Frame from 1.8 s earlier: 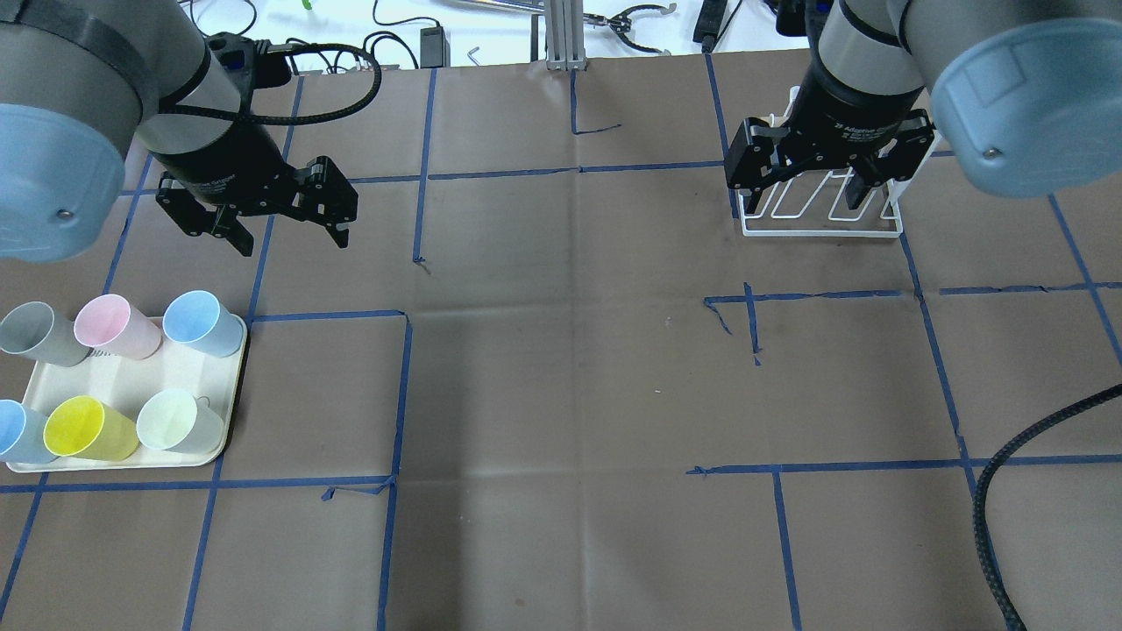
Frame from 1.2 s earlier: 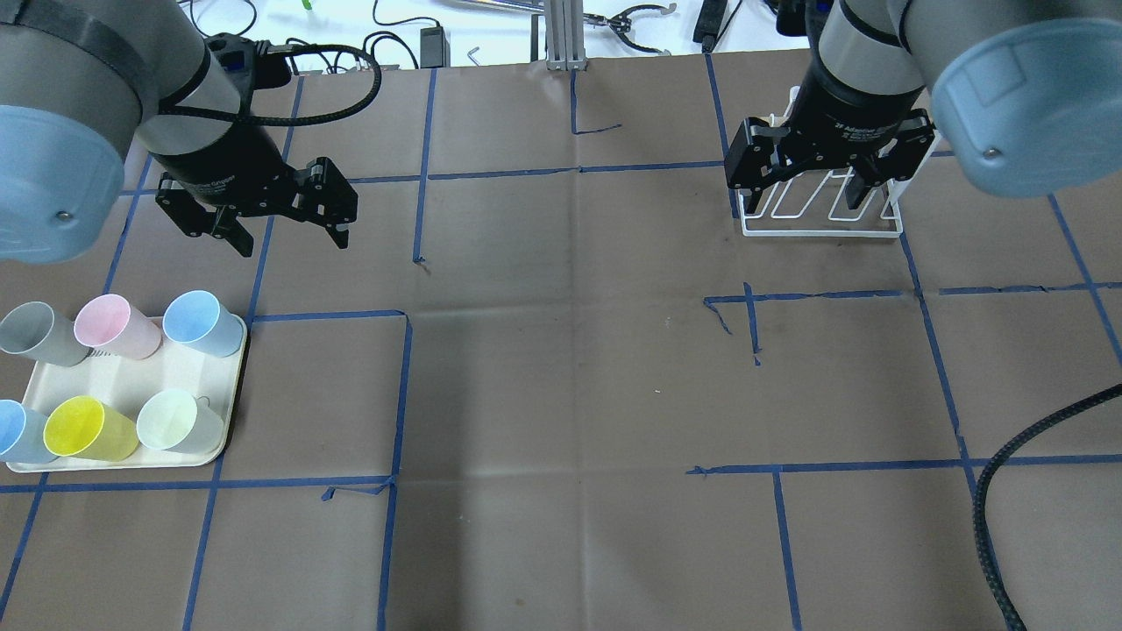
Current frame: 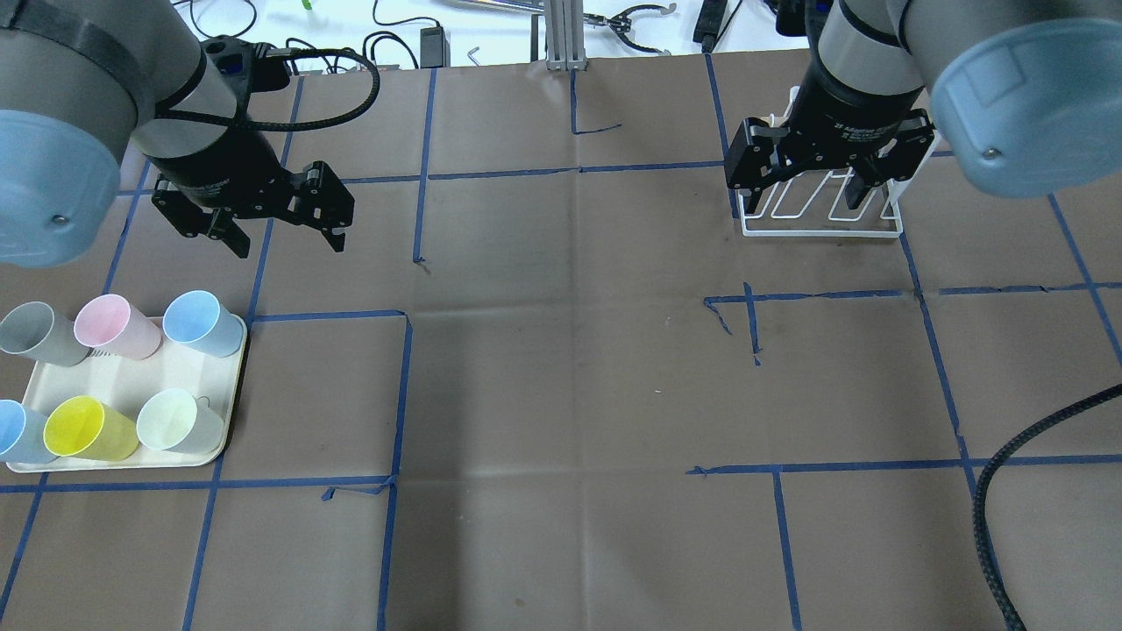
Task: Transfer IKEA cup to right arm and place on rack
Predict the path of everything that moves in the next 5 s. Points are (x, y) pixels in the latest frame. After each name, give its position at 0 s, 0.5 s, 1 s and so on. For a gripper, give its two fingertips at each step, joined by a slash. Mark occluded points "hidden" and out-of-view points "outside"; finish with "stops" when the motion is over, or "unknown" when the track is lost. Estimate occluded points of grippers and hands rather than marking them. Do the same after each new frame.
light blue cup: (203, 324) (203, 324) (203, 324) (203, 324) (203, 326) (203, 327) (203, 328) (202, 327) (186, 305) (150, 239) (259, 181)
robot's left gripper: (249, 250)/(336, 244) (144, 245)/(229, 240) (67, 265)/(148, 260) (109, 272)/(181, 268) (164, 303)/(229, 300) (186, 326)/(248, 323) (186, 324)/(243, 321) (206, 323)/(225, 323) (202, 303)/(204, 303) (161, 228)/(163, 228) (254, 160)/(256, 160)
robot's right gripper: (751, 207)/(843, 204) (751, 207)/(843, 204) (750, 207)/(843, 204) (745, 208)/(837, 206) (735, 197)/(824, 196) (727, 189)/(815, 190) (682, 160)/(765, 175) (631, 134)/(700, 170) (616, 127)/(663, 187) (618, 122)/(640, 196) (620, 124)/(639, 198)

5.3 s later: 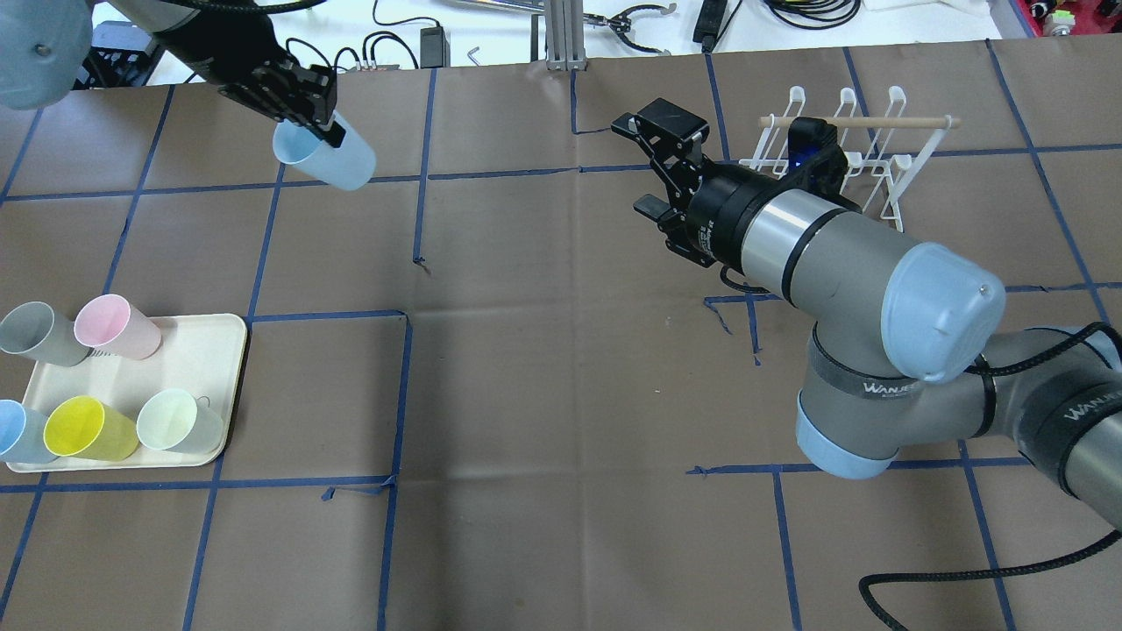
light blue cup: (324, 151) (438, 113) (490, 132) (499, 150) (509, 162) (520, 171) (525, 174) stops
robot's left gripper: (336, 140)/(337, 140) (446, 107)/(447, 107) (491, 143)/(492, 144) (499, 168)/(500, 169) (508, 186)/(509, 186) (519, 194)/(520, 195) (520, 195)/(521, 195) (532, 201)/(533, 202) stops
robot's right gripper: (620, 124)/(639, 197) (620, 120)/(638, 194) (627, 111)/(636, 190) (632, 111)/(627, 196) (590, 135)/(592, 219) (558, 135)/(565, 218) (546, 121)/(553, 204) (541, 115)/(549, 198) (535, 122)/(544, 204) (534, 127)/(543, 205) (530, 134)/(537, 191)

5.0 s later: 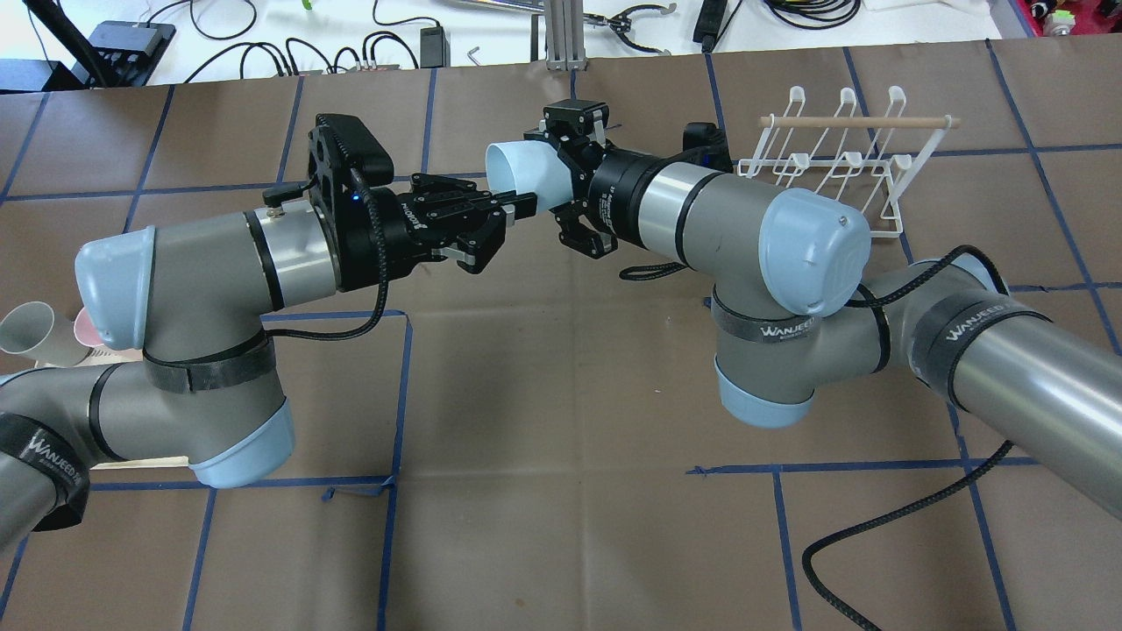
light blue cup: (533, 175) (533, 175) (543, 165) (607, 95) (682, 57) (734, 32) (790, 30) (809, 35) (807, 50) (797, 77) (787, 103)
robot's left gripper: (535, 201)/(536, 201) (519, 184)/(541, 203) (439, 155)/(487, 190) (364, 135)/(416, 157) (327, 151)/(392, 155) (271, 193)/(352, 187) (229, 242)/(320, 236) (188, 275)/(277, 274) (65, 350)/(150, 351) (44, 388)/(125, 389) (110, 416)/(184, 414)
robot's right gripper: (530, 134)/(537, 191) (530, 135)/(537, 190) (539, 126)/(545, 180) (607, 49)/(615, 102) (681, 12)/(706, 49) outside/(762, 1) outside outside (784, 25)/(828, 21) (778, 50)/(821, 48) (770, 56)/(825, 53)

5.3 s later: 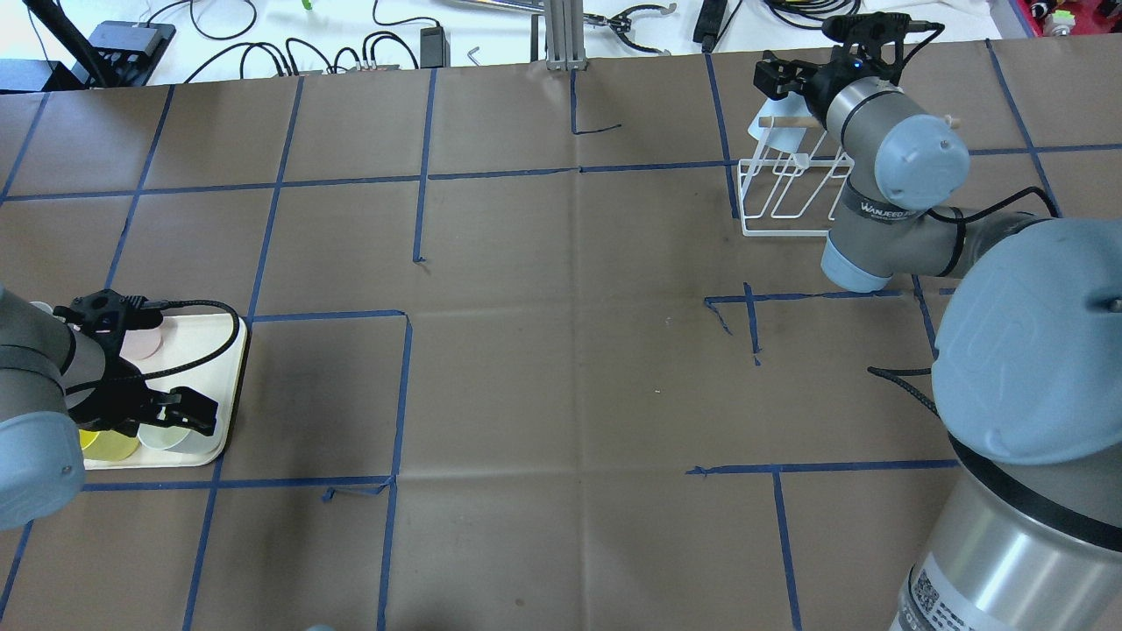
pale white cup: (181, 422) (181, 422) (168, 404) (145, 370) (119, 314) (186, 203) (316, 117) (421, 77) (474, 102) (516, 127) (540, 146)
robot's left gripper: (137, 427)/(208, 426) (159, 427)/(225, 426) (180, 424)/(215, 424) (181, 402)/(183, 402) (140, 311)/(142, 311) (180, 179)/(182, 179) (339, 110)/(340, 110) (433, 84)/(434, 84) (491, 110)/(492, 111) (531, 155)/(532, 156) (552, 165)/(553, 167)
robot's right gripper: (768, 56)/(832, 52) (777, 22)/(844, 18) outside outside (685, 10)/(743, 50) (676, 23)/(715, 84) (676, 23)/(710, 87) (669, 27)/(703, 91) (668, 26)/(695, 96) (659, 54)/(671, 132) (661, 93)/(660, 171)

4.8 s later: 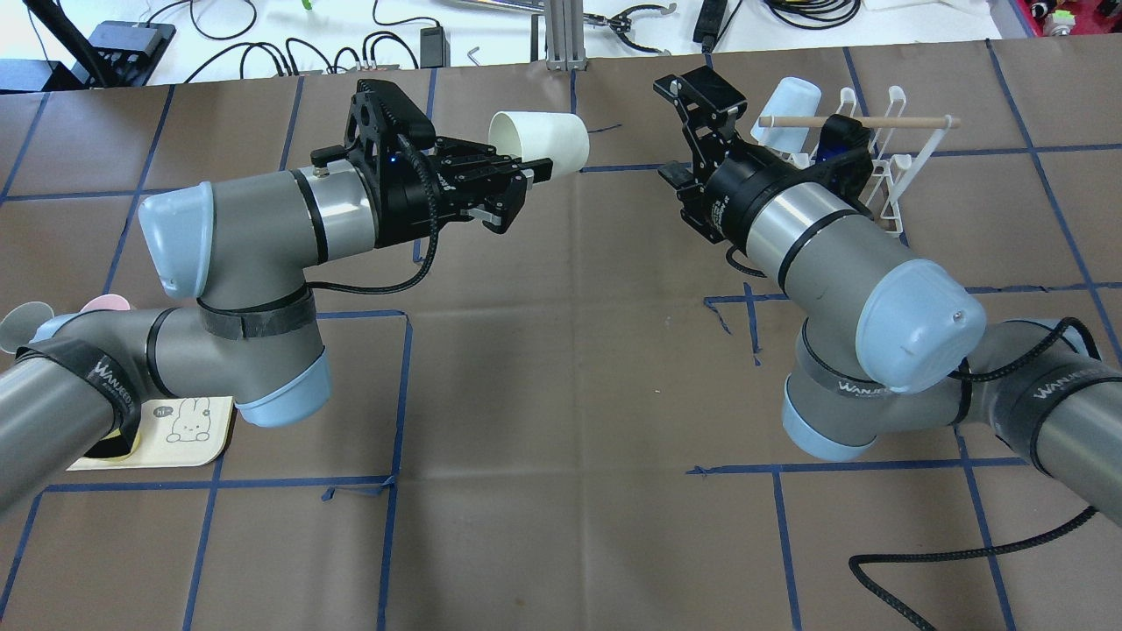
pale white cup: (538, 144) (544, 150) (545, 151) (545, 151) (543, 152) (541, 152) (540, 151) (540, 150) (538, 149) (538, 149) (556, 129)
robot's left gripper: (549, 165)/(550, 166) (554, 170)/(556, 171) (555, 171)/(557, 173) (555, 172)/(557, 173) (555, 172)/(557, 173) (555, 171)/(556, 172) (554, 171)/(556, 172) (554, 169)/(555, 170) (552, 166)/(554, 168) (519, 147)/(563, 184) (452, 123)/(501, 160)
robot's right gripper: (662, 84)/(665, 162) (642, 113)/(641, 193) (613, 135)/(614, 216) (588, 121)/(592, 204) (566, 123)/(572, 204) (554, 103)/(561, 184) (549, 97)/(556, 178) (547, 102)/(555, 177) (544, 108)/(551, 165) (544, 107)/(551, 164) (552, 96)/(557, 153)

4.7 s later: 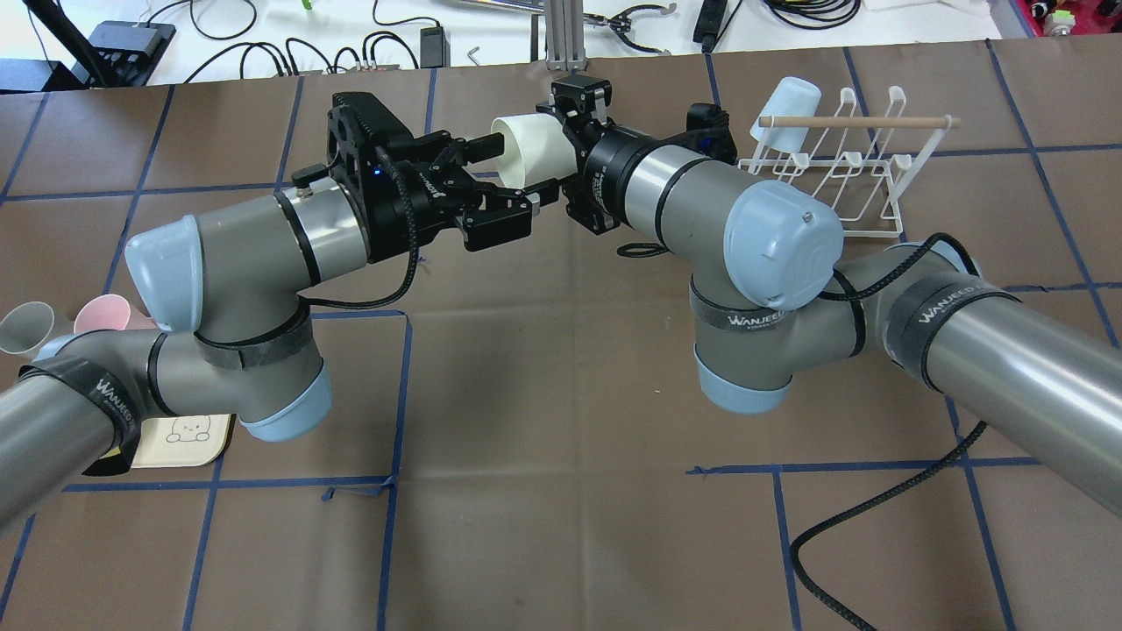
pale white cup: (538, 149) (567, 118) (646, 74) (734, 47) (823, 40) (888, 38) (911, 48) (900, 74) (890, 100) (882, 113) (877, 116)
robot's left gripper: (505, 143)/(555, 184) (421, 113)/(468, 147) (356, 84)/(412, 100) (317, 89)/(383, 91) (277, 182)/(354, 173) (250, 237)/(336, 222) (240, 248)/(330, 234) (241, 247)/(331, 235) (244, 230)/(333, 218) stops
robot's right gripper: (544, 107)/(551, 164) (568, 79)/(572, 137) (662, 16)/(670, 72) outside/(751, 36) outside/(861, 6) outside outside (903, 26)/(949, 29) (896, 46)/(941, 49) (883, 49)/(949, 54) (877, 28)/(946, 32)

